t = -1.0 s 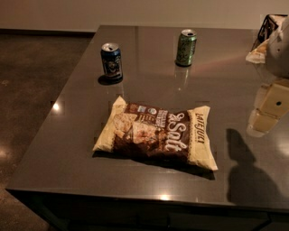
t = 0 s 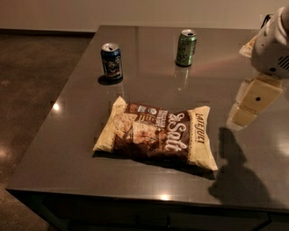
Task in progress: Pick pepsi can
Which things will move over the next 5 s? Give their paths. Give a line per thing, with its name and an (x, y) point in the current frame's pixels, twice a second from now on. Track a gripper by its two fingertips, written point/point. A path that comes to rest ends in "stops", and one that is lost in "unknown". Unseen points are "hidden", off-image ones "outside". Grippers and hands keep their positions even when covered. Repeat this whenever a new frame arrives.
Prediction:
robot gripper: (232, 127)/(241, 52) (202, 123)/(221, 50) (177, 118)/(202, 52) (160, 112)/(188, 53) (152, 102)/(182, 52) (149, 99)/(179, 52) (141, 92)/(173, 51) (127, 85)/(157, 50) (114, 81)/(144, 51) (103, 80)/(134, 52) (94, 76)/(125, 51)

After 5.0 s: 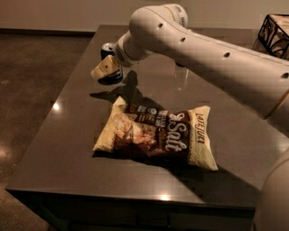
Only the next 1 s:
robot gripper: (94, 76)/(125, 51) (94, 71)/(118, 51) (98, 63)/(113, 50)

